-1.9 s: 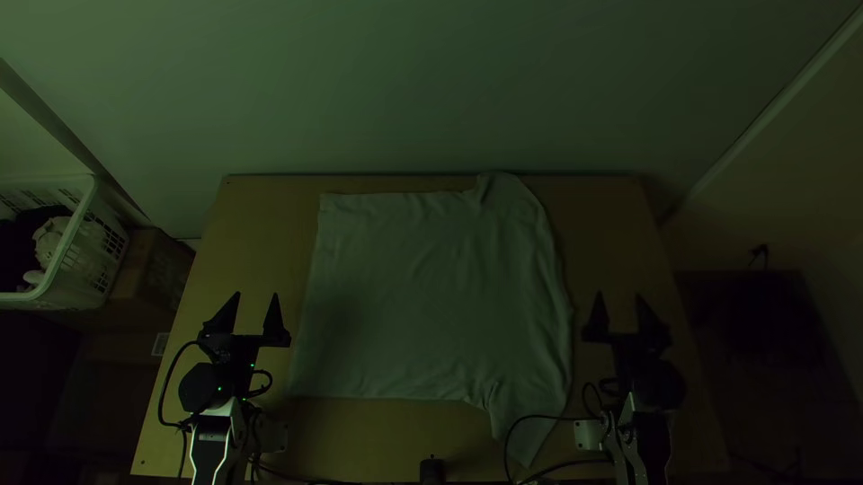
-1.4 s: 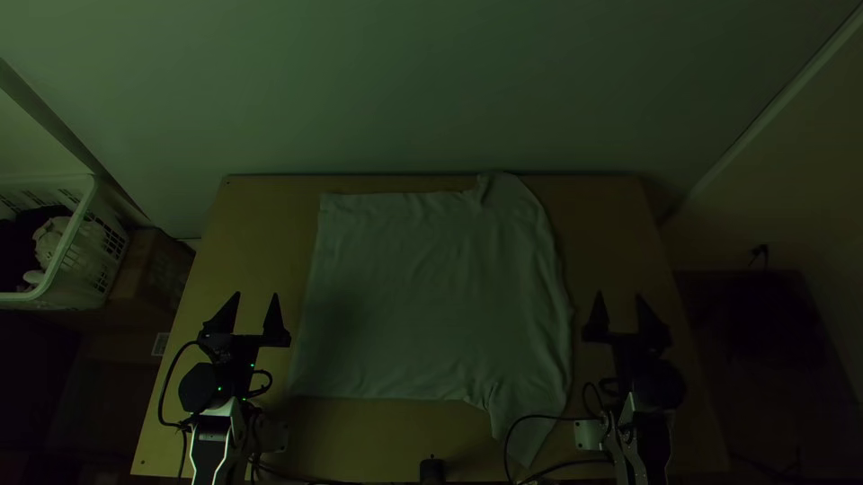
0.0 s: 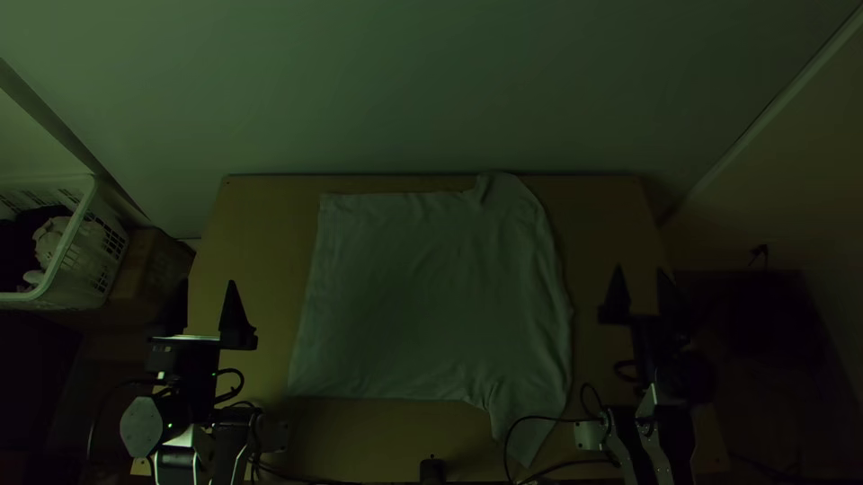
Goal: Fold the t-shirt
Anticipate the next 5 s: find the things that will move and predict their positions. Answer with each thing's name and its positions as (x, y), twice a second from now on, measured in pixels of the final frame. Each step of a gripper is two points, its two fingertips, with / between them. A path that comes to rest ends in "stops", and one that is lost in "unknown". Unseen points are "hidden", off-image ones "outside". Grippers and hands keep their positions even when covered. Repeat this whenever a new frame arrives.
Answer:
robot's left gripper: (192, 272)/(245, 275) (238, 204)/(281, 206) (250, 173)/(292, 175) (259, 170)/(300, 172) (276, 172)/(314, 173) (294, 170)/(328, 171) (301, 189)/(333, 189) (304, 199)/(335, 199) stops
robot's right gripper: (614, 265)/(658, 269) (618, 187)/(665, 191) (608, 161)/(652, 165) (599, 157)/(642, 161) (580, 158)/(619, 162) (569, 157)/(605, 162) (560, 162)/(594, 168) (557, 162)/(591, 169) (551, 167)/(582, 176) (542, 175)/(572, 183) (524, 184)/(554, 190)

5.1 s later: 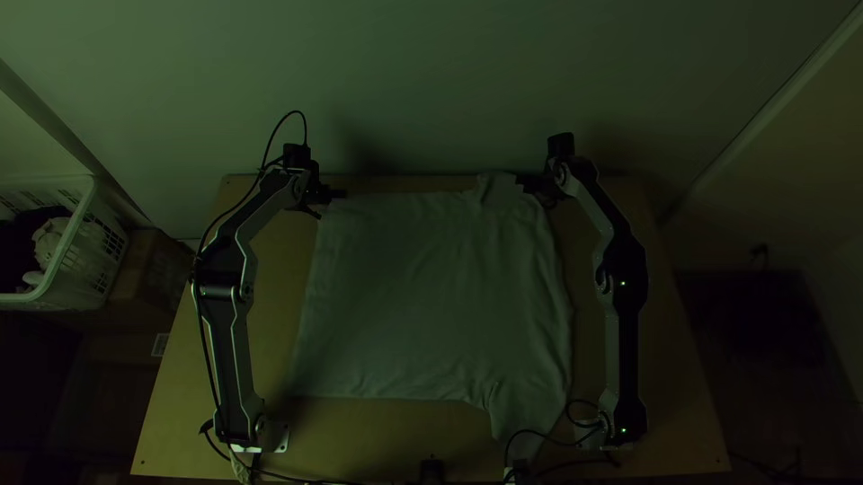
light grey t-shirt: (440, 299) (440, 299) (441, 299) (442, 295) (442, 301) (442, 307) (442, 318) stops
robot's left gripper: (309, 194)/(340, 195) (324, 193)/(324, 193) (322, 186)/(322, 186) (319, 183)/(319, 183) (317, 187)/(317, 187) (311, 203)/(311, 203) (306, 222)/(306, 222) (289, 243)/(323, 244) (287, 247)/(321, 249) (271, 274)/(308, 280) (269, 317)/(304, 326)
robot's right gripper: (522, 186)/(551, 192) (514, 193)/(543, 198) (528, 194)/(557, 200) (538, 192)/(568, 199) (541, 197)/(573, 202) (541, 224)/(575, 228) (545, 255)/(580, 258) (546, 272)/(582, 275) (563, 277)/(603, 282) (570, 329)/(612, 335) (562, 378)/(604, 383)

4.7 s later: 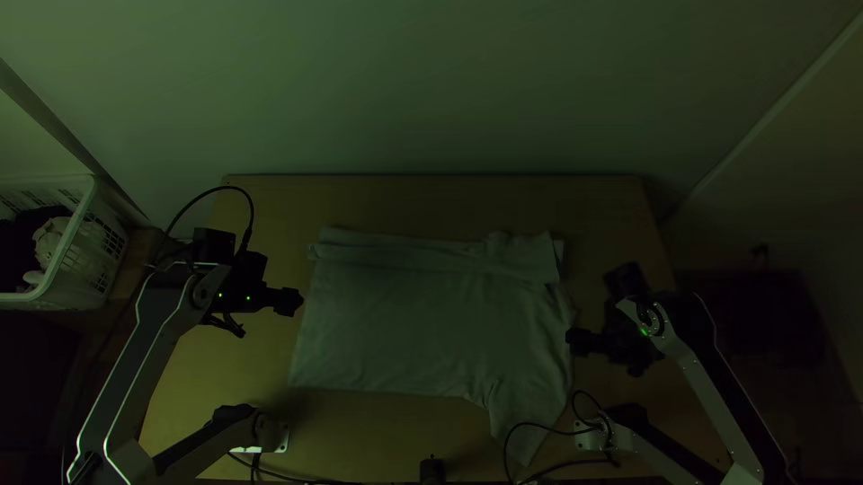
light grey t-shirt: (441, 322) (441, 322) (441, 322) (441, 322) (441, 322) (441, 322) (442, 322) (443, 321) (445, 318) (448, 313) (450, 298)
robot's left gripper: (268, 293)/(304, 300) (269, 319)/(304, 328) (268, 321)/(304, 330) (271, 322)/(306, 330) (267, 320)/(303, 330) (264, 345)/(295, 363) (270, 362)/(297, 384) (279, 363)/(304, 388) (277, 355)/(303, 379) (278, 327)/(306, 350) (284, 298)/(312, 320)
robot's right gripper: (568, 350)/(610, 357) (557, 390)/(598, 395) (544, 398)/(584, 400) (537, 405)/(575, 403) (534, 399)/(571, 396) (533, 398)/(570, 394) (533, 397)/(570, 393) (533, 396)/(569, 393) (536, 388)/(573, 386) (541, 368)/(578, 367) (547, 339)/(585, 341)

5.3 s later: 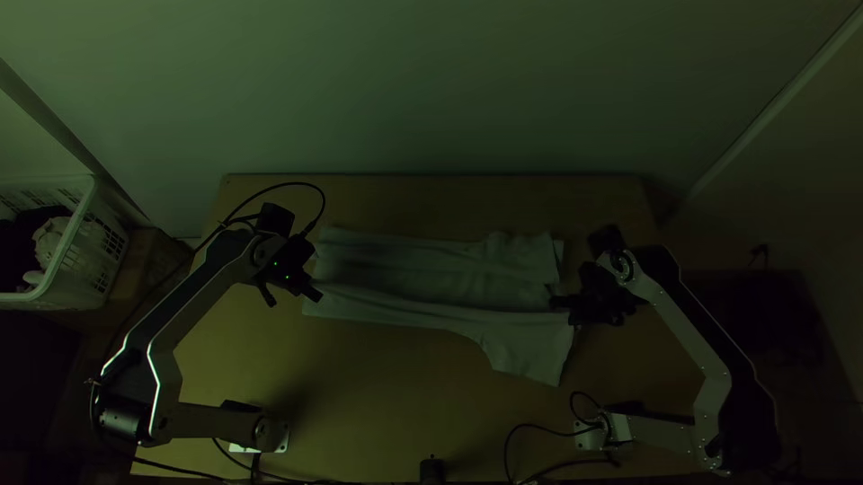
light grey t-shirt: (452, 290) (449, 281) (447, 272) (444, 269) (444, 268) (444, 268) (444, 268) (447, 268) (447, 268) (421, 267) (356, 261)
robot's left gripper: (288, 275)/(317, 296) (295, 244)/(324, 264) (301, 226)/(329, 244) (303, 226)/(331, 243) (294, 230)/(323, 240) (290, 248)/(315, 249) (299, 253)/(323, 251) (324, 254)/(346, 252) (342, 257)/(367, 255) (308, 254)/(334, 249) (247, 250)/(276, 243)
robot's right gripper: (550, 322)/(587, 323) (547, 289)/(583, 293) (542, 260)/(576, 265) (540, 246)/(572, 251) (551, 238)/(585, 241) (571, 210)/(608, 214) (597, 169)/(639, 176) (603, 165)/(646, 175) (593, 171)/(636, 181) (584, 188)/(627, 196) (576, 193)/(617, 202)

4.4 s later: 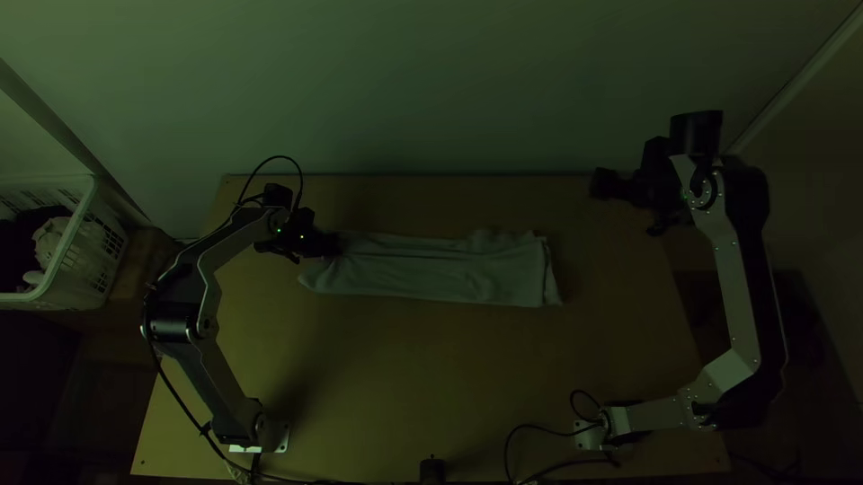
light grey t-shirt: (434, 268) (369, 262) (364, 259) (382, 258) (404, 260) (418, 263) (425, 265) stops
robot's left gripper: (324, 255)/(349, 251) (255, 253)/(283, 246) (254, 234)/(286, 231) (309, 218)/(344, 222) (365, 229)/(400, 237) (422, 236)/(456, 245) (454, 255)/(488, 261) (413, 211)/(446, 212) (334, 168)/(368, 163) (254, 178)/(294, 171) (239, 226)/(281, 224)
robot's right gripper: (585, 185)/(627, 193) (578, 193)/(619, 201) (576, 196)/(617, 205) (578, 203)/(619, 212) (576, 212)/(617, 221) (574, 222)/(613, 232) (570, 226)/(609, 235) (567, 201)/(605, 208) (575, 169)/(617, 170) (614, 148)/(663, 150) (622, 186)/(673, 186)

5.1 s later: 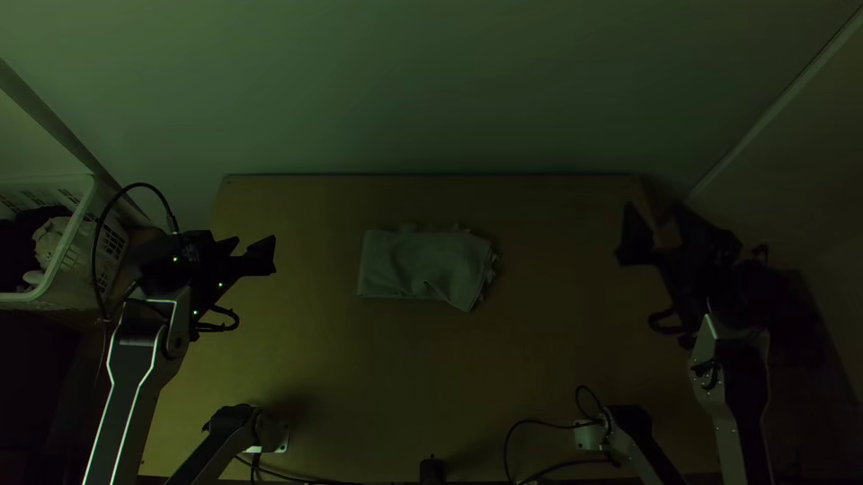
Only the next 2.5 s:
robot's left gripper: (235, 236)/(277, 234) (207, 269)/(253, 267) (227, 296)/(270, 296) (237, 301)/(278, 301) stops
robot's right gripper: (623, 197)/(673, 196) (613, 258)/(662, 255) (584, 277)/(628, 271) (576, 298)/(616, 294) (606, 291)/(649, 296) (613, 291)/(656, 298)

